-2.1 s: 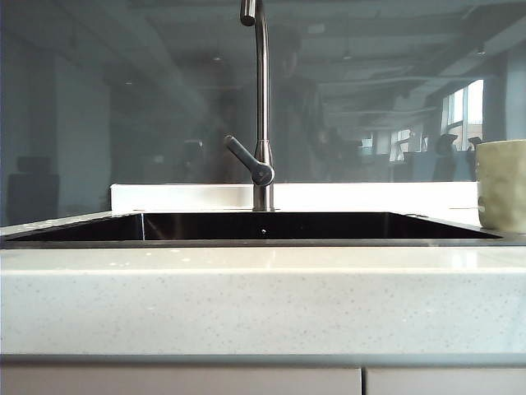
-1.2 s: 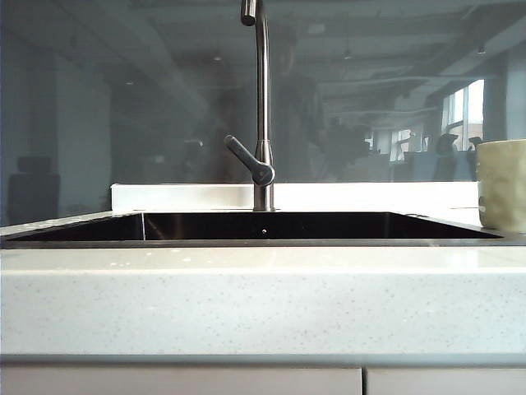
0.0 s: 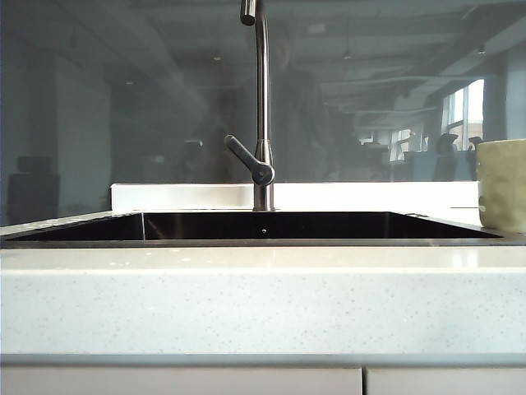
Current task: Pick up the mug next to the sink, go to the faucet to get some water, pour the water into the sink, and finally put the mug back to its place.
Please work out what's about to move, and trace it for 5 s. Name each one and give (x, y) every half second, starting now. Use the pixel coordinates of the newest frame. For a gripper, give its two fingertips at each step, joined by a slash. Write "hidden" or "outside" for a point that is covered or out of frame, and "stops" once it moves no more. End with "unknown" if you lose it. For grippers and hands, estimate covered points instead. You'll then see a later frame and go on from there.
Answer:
pale yellow mug: (519, 187) (519, 187) (519, 187) (515, 147) (491, 100) (368, 34) (301, 51) (272, 55) (253, 50) (255, 41) (255, 39)
robot's left gripper: outside outside outside outside outside outside (119, 127)/(137, 118) (201, 157)/(213, 141) (221, 145)/(234, 131) (229, 139)/(239, 126) (233, 138)/(241, 124)
robot's right gripper: outside outside outside outside outside (403, 36)/(406, 39) (324, 76)/(327, 78) (306, 65)/(309, 67) (293, 60)/(296, 62) (291, 48)/(294, 50) (291, 47)/(294, 49)

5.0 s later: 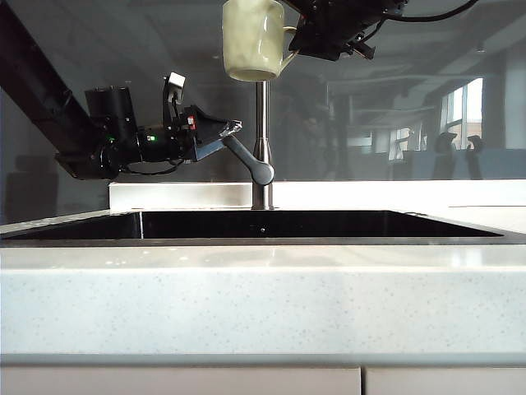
pale yellow mug: (255, 39) (255, 39) (255, 40) (255, 41) (255, 45) (255, 49) (262, 56) (294, 61) (343, 60) (371, 56) (377, 50)
robot's left gripper: (233, 138)/(241, 124) (234, 139)/(239, 124) (225, 131)/(240, 124) (220, 141)/(239, 135) (220, 141)/(239, 135) (212, 136)/(237, 135) (203, 131)/(225, 127) (197, 114)/(206, 100) (191, 103)/(192, 79) stops
robot's right gripper: (291, 47)/(294, 49) (291, 47)/(294, 49) (291, 49)/(294, 51) (291, 49)/(294, 51) (291, 51)/(294, 53) (291, 55)/(294, 57) (294, 57)/(297, 59) (335, 60)/(339, 61) (369, 24)/(372, 22) (348, 16)/(349, 13) (346, 10)/(346, 6)

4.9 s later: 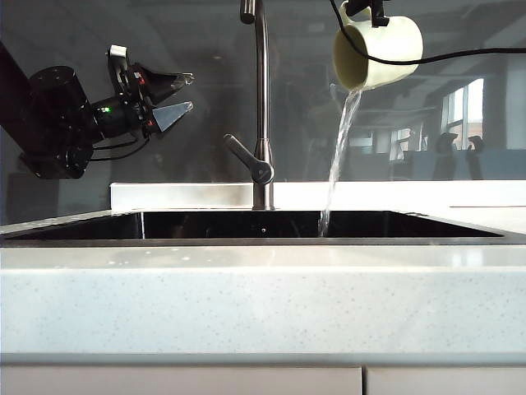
pale yellow mug: (377, 51) (374, 50) (373, 68) (421, 95) (496, 135) (499, 166) (494, 179) (488, 183) (489, 183) (491, 184) (499, 185)
robot's left gripper: (192, 104)/(192, 77) (192, 104)/(192, 77) (192, 107)/(192, 80) (194, 118)/(195, 88) (195, 122)/(196, 91) stops
robot's right gripper: (346, 12)/(346, 8) (345, 7)/(345, 3) (374, 51)/(377, 50) (467, 74)/(471, 74) outside outside outside outside outside outside outside

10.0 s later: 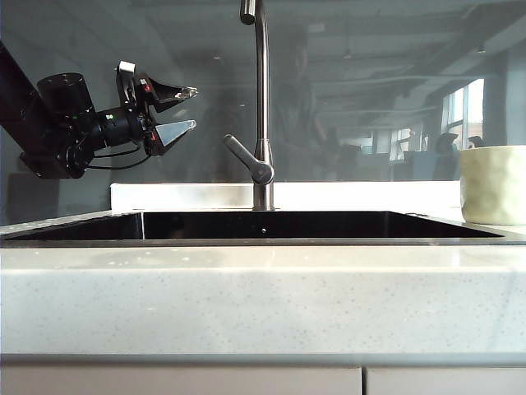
robot's left gripper: (195, 122)/(196, 91) (195, 122)/(196, 91) (195, 122)/(196, 91) (195, 122)/(196, 91) (195, 122)/(196, 91) (195, 127)/(196, 94) outside outside outside outside outside

